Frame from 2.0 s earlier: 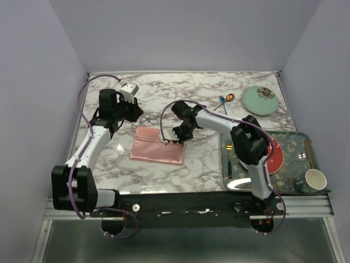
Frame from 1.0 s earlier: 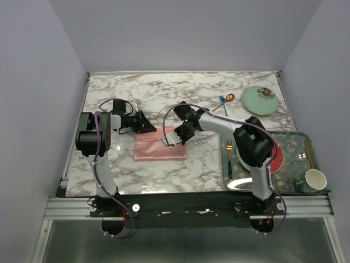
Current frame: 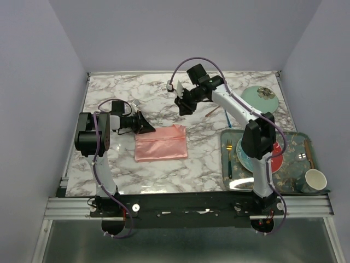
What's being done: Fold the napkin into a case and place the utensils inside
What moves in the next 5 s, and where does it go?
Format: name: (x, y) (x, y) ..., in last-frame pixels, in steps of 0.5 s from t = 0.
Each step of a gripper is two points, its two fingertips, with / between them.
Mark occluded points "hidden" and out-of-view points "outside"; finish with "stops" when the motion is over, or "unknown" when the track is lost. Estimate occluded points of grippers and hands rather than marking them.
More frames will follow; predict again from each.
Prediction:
robot's left gripper: (154, 130)/(154, 129) (154, 130)/(154, 129) (154, 130)/(154, 129) (154, 130)/(154, 130) (154, 130)/(154, 130) (154, 130)/(154, 130) (149, 126)/(153, 124) (154, 131)/(155, 129) (157, 127)/(160, 125) (173, 129)/(177, 121) (153, 128)/(156, 119)
robot's right gripper: (180, 115)/(181, 111) (176, 126)/(181, 124) (175, 129)/(180, 128) (178, 130)/(182, 129) (179, 130)/(181, 130) (181, 134)/(181, 134) (183, 138)/(183, 138) (185, 135)/(185, 135) stops

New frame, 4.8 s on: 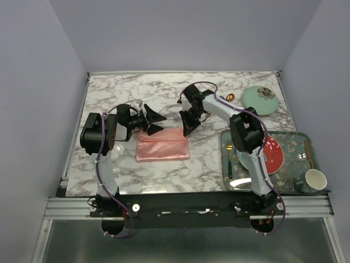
robot's left gripper: (163, 127)/(166, 118) (144, 121)/(144, 120) (177, 128)/(177, 128) (179, 130)/(179, 130) (178, 130)/(178, 130) (178, 130)/(178, 130) (177, 131)/(177, 131) (162, 136)/(163, 133) (149, 131)/(154, 124) (181, 129)/(185, 120) (157, 128)/(161, 119)
robot's right gripper: (186, 136)/(186, 136) (186, 136)/(186, 136) (187, 136)/(187, 136) (187, 136)/(187, 136) (183, 120)/(186, 120) (184, 138)/(185, 138) (185, 138)/(186, 139) stops

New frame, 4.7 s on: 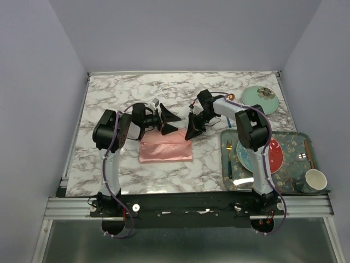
robot's left gripper: (177, 128)/(180, 119) (142, 130)/(147, 121) (160, 124)/(164, 128) (167, 159)/(167, 168) (168, 157)/(168, 159) (170, 148)/(170, 148) (170, 136)/(170, 136) (169, 140)/(170, 141) (164, 144)/(167, 153) (161, 157)/(160, 163) (164, 149)/(164, 149)

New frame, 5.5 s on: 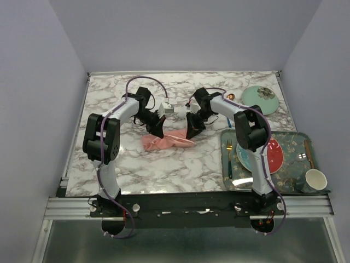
robot's left gripper: (163, 137)/(163, 137) (162, 140)/(162, 140) (162, 140)/(162, 140) (162, 139)/(162, 139) (162, 139)/(162, 139) (163, 138)/(163, 138) (157, 124)/(160, 126) (148, 137)/(154, 141) (147, 136)/(153, 140) (147, 137)/(152, 140) (147, 139)/(147, 139)
robot's right gripper: (188, 139)/(188, 139) (188, 139)/(188, 139) (191, 131)/(198, 131) (189, 126)/(196, 119) (185, 131)/(187, 123) (186, 131)/(187, 130) (187, 135)/(187, 134) stops

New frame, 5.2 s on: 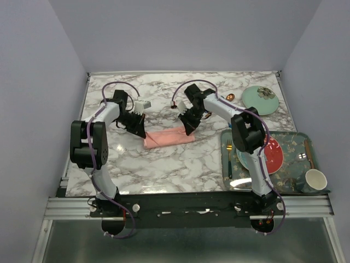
pink cloth napkin: (169, 138) (169, 139) (168, 139) (165, 139) (163, 139) (164, 141) (164, 142) stops
robot's left gripper: (145, 137)/(145, 137) (144, 140)/(145, 141) (147, 126)/(151, 129) (155, 133)/(157, 134) (154, 129)/(157, 131) (159, 128)/(162, 130) (169, 132)/(172, 134) (171, 135)/(172, 135) (171, 136)/(172, 136) (164, 119)/(168, 120) (164, 142)/(166, 142)
robot's right gripper: (188, 134)/(188, 134) (188, 135)/(188, 135) (186, 136)/(186, 136) (182, 131)/(182, 131) (181, 134)/(181, 134) (183, 141)/(183, 141) stops

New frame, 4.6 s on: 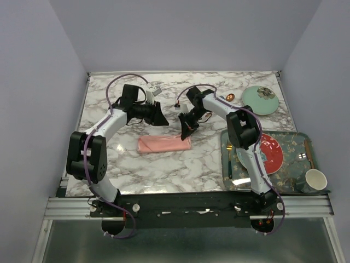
robot's left gripper: (166, 122)/(169, 124) (163, 142)/(165, 141) (164, 140)/(166, 139) (164, 140)/(165, 140) (164, 140)/(164, 140) (164, 140)/(164, 140) (163, 139)/(163, 139) (170, 144)/(172, 143) (166, 148)/(168, 145) (161, 150)/(162, 147) (160, 150)/(161, 148)
robot's right gripper: (182, 140)/(182, 140) (183, 140)/(183, 140) (184, 134)/(184, 134) (188, 138)/(188, 138) (182, 131)/(191, 126) (165, 143)/(172, 145) (169, 143)/(176, 149) (169, 142)/(176, 148) (170, 141)/(176, 147) (170, 140)/(176, 147) (174, 140)/(181, 145)

